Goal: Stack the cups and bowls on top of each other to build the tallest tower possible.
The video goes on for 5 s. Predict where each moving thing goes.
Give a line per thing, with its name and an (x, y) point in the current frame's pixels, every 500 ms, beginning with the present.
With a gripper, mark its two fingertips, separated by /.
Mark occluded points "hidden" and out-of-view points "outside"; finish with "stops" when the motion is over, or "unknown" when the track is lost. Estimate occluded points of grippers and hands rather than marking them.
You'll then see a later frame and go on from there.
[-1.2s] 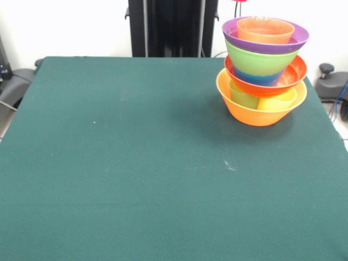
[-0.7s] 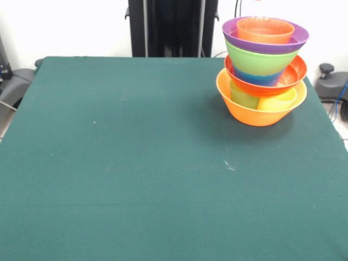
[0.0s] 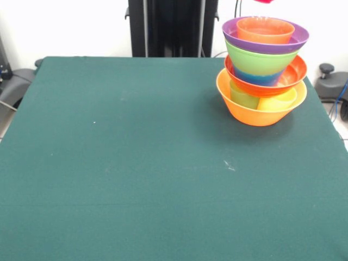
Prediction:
small pink bowl: (263, 0) (255, 0) (254, 1) (268, 2) (274, 4) (270, 5) (271, 7) (274, 8) (278, 11) (279, 12) (266, 25)
gripper: outside outside outside outside (259, 0)/(259, 0) (255, 2)/(255, 2) (255, 3)/(255, 3) (257, 3)/(257, 3) (262, 5)/(262, 5) (263, 7)/(263, 7) (268, 6)/(248, 11)

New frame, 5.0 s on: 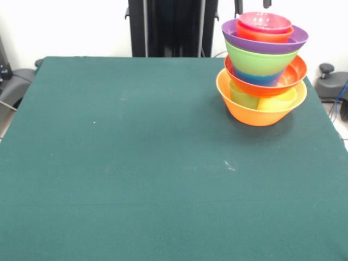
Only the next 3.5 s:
gripper: (268, 6)/(249, 10) (265, 7)/(244, 12) (263, 7)/(242, 11) (244, 4)/(222, 8) (223, 7)/(199, 10) (215, 24)/(190, 28) (216, 60)/(189, 65) (207, 81)/(180, 86)

